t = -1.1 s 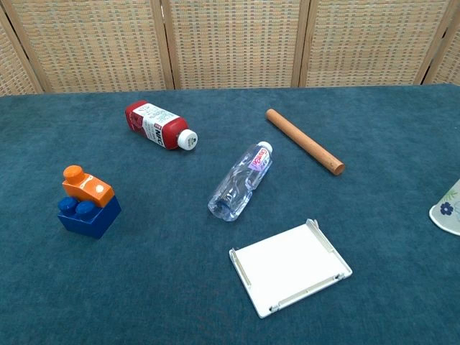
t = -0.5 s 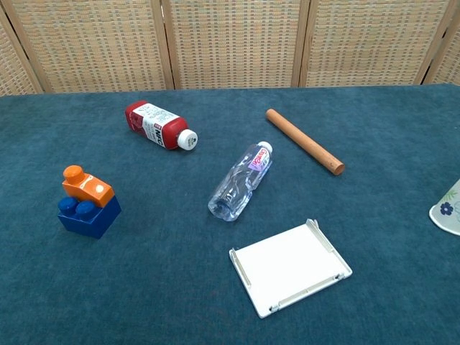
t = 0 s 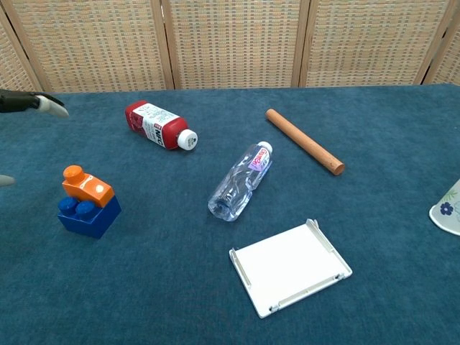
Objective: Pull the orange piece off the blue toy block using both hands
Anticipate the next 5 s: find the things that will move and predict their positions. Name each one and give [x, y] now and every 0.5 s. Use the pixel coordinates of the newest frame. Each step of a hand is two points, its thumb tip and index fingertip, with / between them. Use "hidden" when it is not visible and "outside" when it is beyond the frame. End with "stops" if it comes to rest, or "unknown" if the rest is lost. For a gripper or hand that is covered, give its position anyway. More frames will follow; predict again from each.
orange toy piece: [88, 188] [88, 188] [88, 188] [87, 186] [86, 148] [93, 67] [179, 33] [245, 35] [262, 40] stops
blue toy block: [90, 214] [90, 214] [90, 214] [90, 212] [96, 169] [120, 68] [209, 25] [276, 22] [293, 25] [290, 22] [288, 18]
left robot hand: [14, 180]/[68, 115] [54, 179]/[92, 146] [60, 187]/[96, 159] [75, 191]/[95, 176] [78, 153]/[91, 139] [88, 67]/[96, 56] [174, 31]/[186, 29] [242, 32]/[254, 35] [259, 36]/[270, 41] [257, 34]/[268, 40] [256, 33]/[268, 39]
right robot hand: outside outside outside outside outside outside outside [383, 53]/[383, 0] [328, 47]/[315, 0] [312, 47]/[296, 0] [302, 42]/[289, 0]

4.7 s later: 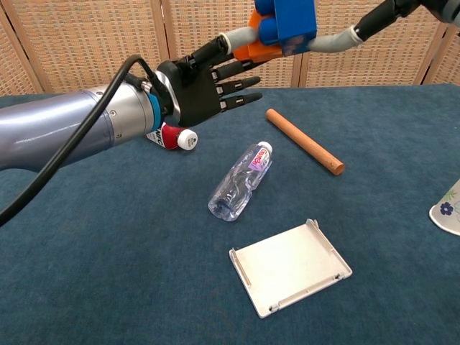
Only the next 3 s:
orange toy piece: [258, 39] [259, 39] [246, 34] [194, 26] [123, 53] [109, 117] [115, 151]
blue toy block: [289, 21] [287, 15] [293, 7] [321, 22] [352, 81] [327, 142] [319, 160]
left robot hand: [256, 34]/[267, 40] [257, 33]/[268, 39] [241, 29]/[253, 34] [188, 26]/[198, 26] [116, 57]/[124, 47] [77, 103]/[87, 61] outside
right robot hand: [308, 45]/[292, 0] [297, 39]/[286, 0] [300, 23]/[291, 0] [329, 34]/[317, 11] [360, 103]/[342, 55] [378, 124]/[346, 59] outside

